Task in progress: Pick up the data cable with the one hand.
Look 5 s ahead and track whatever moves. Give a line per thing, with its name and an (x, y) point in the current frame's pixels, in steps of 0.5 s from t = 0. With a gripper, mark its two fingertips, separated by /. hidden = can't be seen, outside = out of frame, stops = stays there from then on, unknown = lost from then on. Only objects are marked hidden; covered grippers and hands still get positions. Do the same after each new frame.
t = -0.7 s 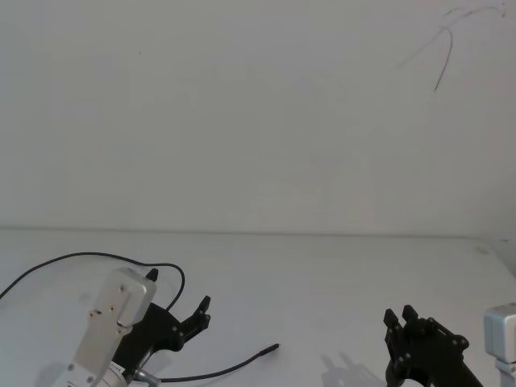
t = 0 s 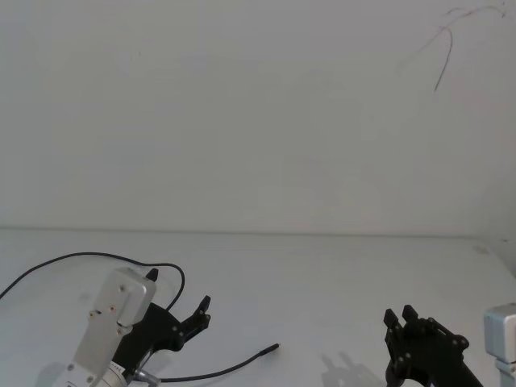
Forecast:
robot's left gripper: (158, 269)/(208, 298) (173, 263)/(220, 295) (190, 271)/(229, 309) (188, 296)/(219, 337) (187, 303)/(215, 344) (193, 323)/(218, 367) (189, 326)/(216, 368) (201, 333)/(226, 376) (211, 349)/outside (218, 362)/(229, 385) (220, 373)/(222, 377)

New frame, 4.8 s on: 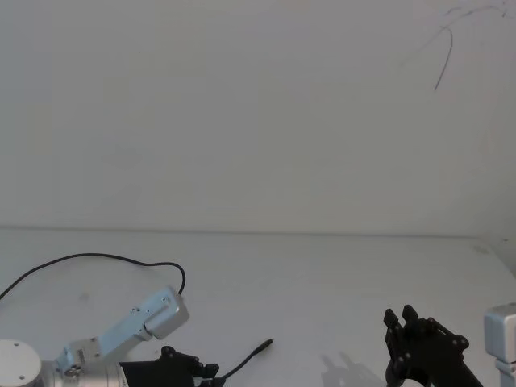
black data cable: (145, 317) (145, 318) (145, 319) (142, 323) (139, 327) stops
black voltage tester pen: (405, 352) (405, 352) (405, 352) (402, 348) (390, 332) (364, 318) (335, 311) (328, 308) (322, 306) (319, 306) (320, 310)
robot's left gripper: (220, 369)/(225, 381) (225, 365)/(226, 369) (221, 358)/(222, 361) (195, 380)/(196, 384) outside outside stops
robot's right gripper: (387, 313)/(401, 309) (387, 313)/(401, 309) (387, 313)/(401, 309) (388, 308)/(402, 304) (378, 288)/(392, 286) (360, 268)/(372, 269) (333, 257)/(342, 259) (318, 254)/(326, 257) (322, 246)/(330, 247) (318, 256)/(326, 258) (318, 262)/(326, 263)

